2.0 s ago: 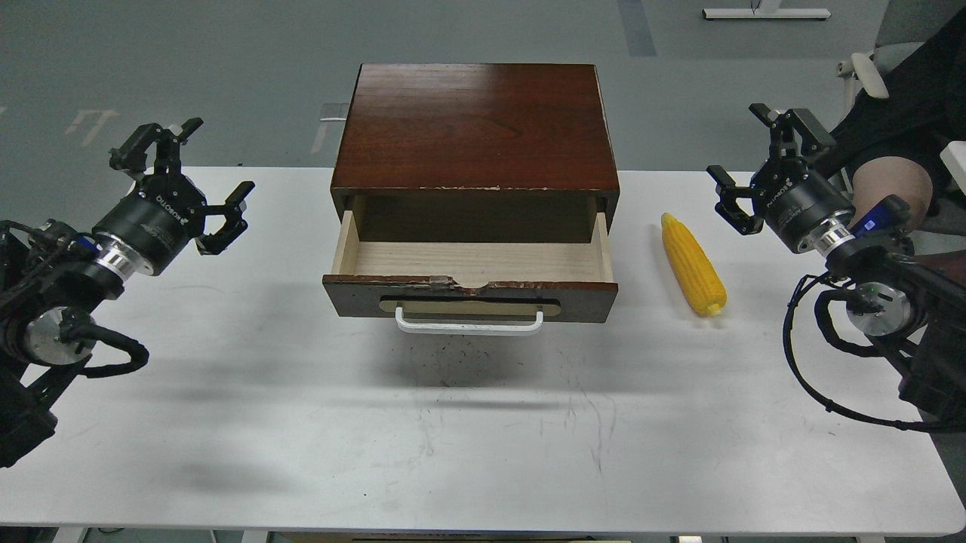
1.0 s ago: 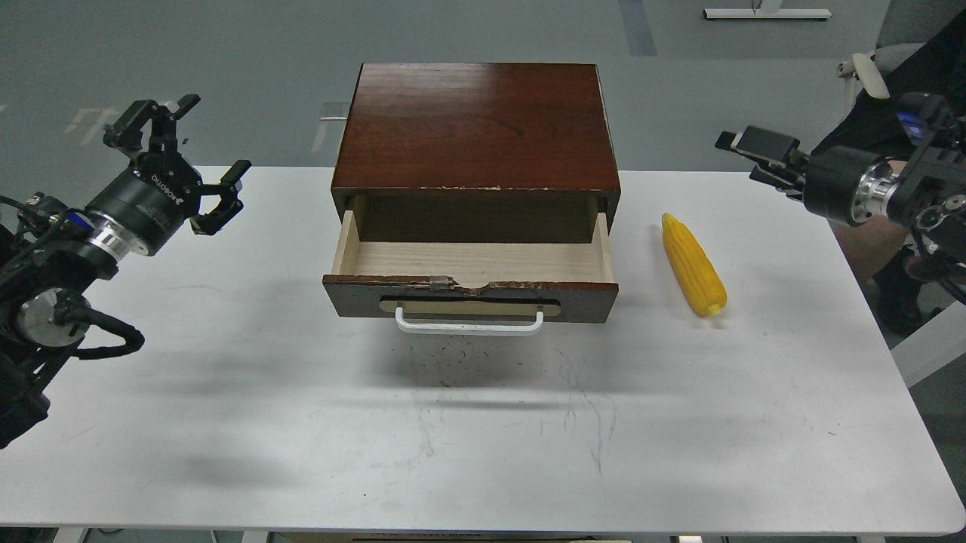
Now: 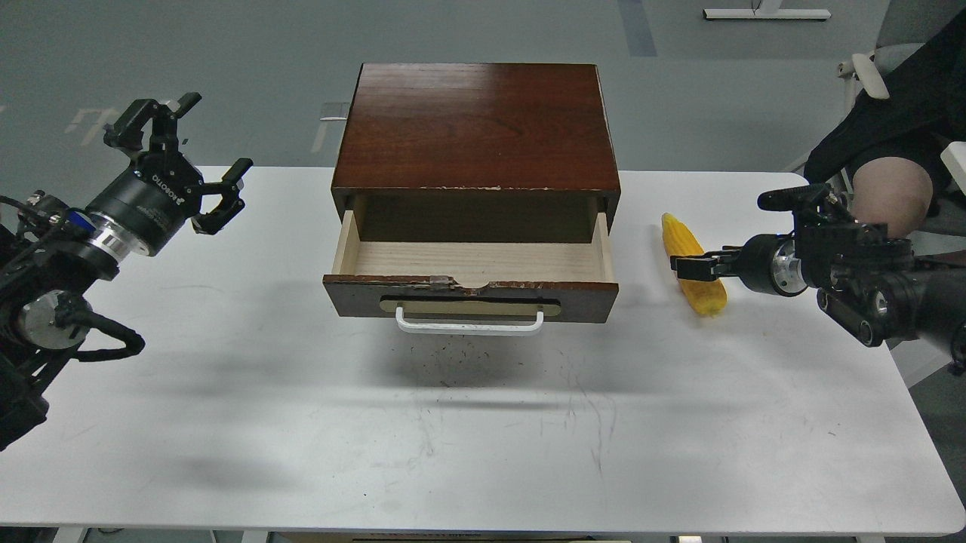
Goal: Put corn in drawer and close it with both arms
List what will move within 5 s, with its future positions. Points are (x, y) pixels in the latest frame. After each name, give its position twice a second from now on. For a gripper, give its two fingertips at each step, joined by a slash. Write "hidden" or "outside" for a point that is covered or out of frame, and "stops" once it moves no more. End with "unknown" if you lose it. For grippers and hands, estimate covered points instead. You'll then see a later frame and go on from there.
yellow corn cob: (694, 265) (694, 265) (698, 213) (611, 144) (473, 166) (456, 211) (460, 235) (472, 238) stops
robot's left gripper: (186, 91)/(238, 151) (186, 93)/(237, 153) (171, 89)/(223, 149) (169, 82)/(222, 144) (162, 76)/(216, 139) (157, 76)/(210, 140) (154, 78)/(207, 141) (152, 77)/(205, 141) (157, 70)/(209, 134) (276, 16)/(309, 83) (501, 152)/(501, 163)
robot's right gripper: (672, 263)/(719, 256) (684, 276)/(697, 273) (696, 235)/(696, 235) (607, 78)/(607, 78) (496, 184)/(496, 184) (486, 223)/(486, 217) (486, 265)/(486, 226) (488, 269)/(490, 213) (470, 79)/(519, 48) (713, 27)/(714, 81) (799, 134)/(787, 187)

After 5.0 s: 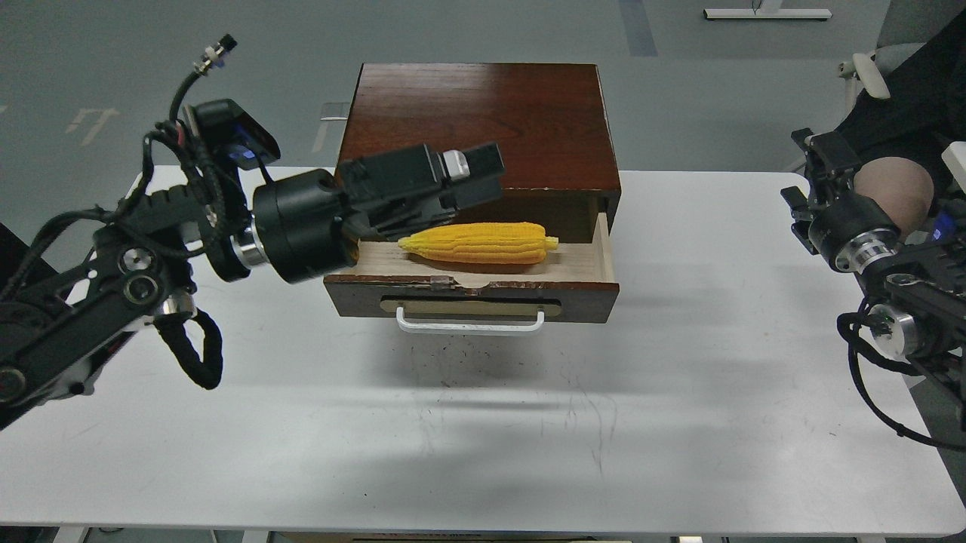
yellow corn cob: (477, 243) (477, 243) (477, 243) (477, 243) (477, 242) (477, 233) (477, 222) (478, 209) (478, 203) (477, 198) hidden
wooden drawer with white handle: (472, 271) (472, 271) (472, 271) (472, 271) (472, 271) (472, 261) (473, 252) (474, 239) (475, 233) (475, 227) (476, 222)
robot's left gripper: (503, 158)/(504, 167) (498, 308)/(498, 308) (469, 342)/(469, 342) (460, 338)/(460, 338) (453, 331)/(453, 331) (442, 312)/(442, 312) (431, 306)/(431, 306) (412, 284)/(412, 284) (407, 266)/(407, 266) (406, 254)/(406, 254) (407, 248)/(407, 248)
robot's right gripper: (799, 135)/(787, 188) (792, 145)/(780, 197) (791, 147)/(780, 199) (791, 153)/(780, 205) (791, 155)/(780, 207) (791, 161)/(781, 213) (792, 167)/(781, 218) stops

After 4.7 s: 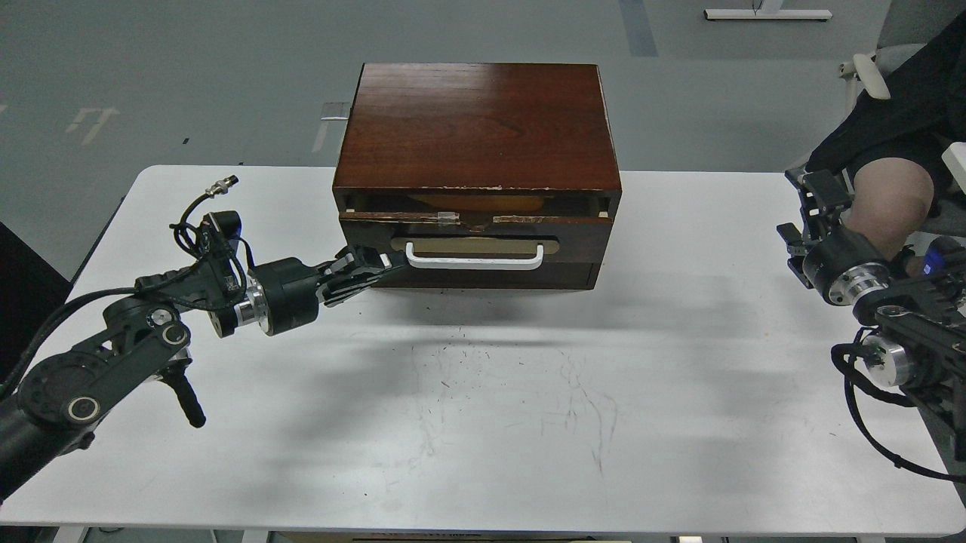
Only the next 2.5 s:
robot's left gripper: (405, 250)/(405, 250) (410, 243)/(410, 243) (406, 233)/(406, 233) (409, 227)/(409, 227) (402, 204)/(386, 238) (264, 99)/(288, 158)

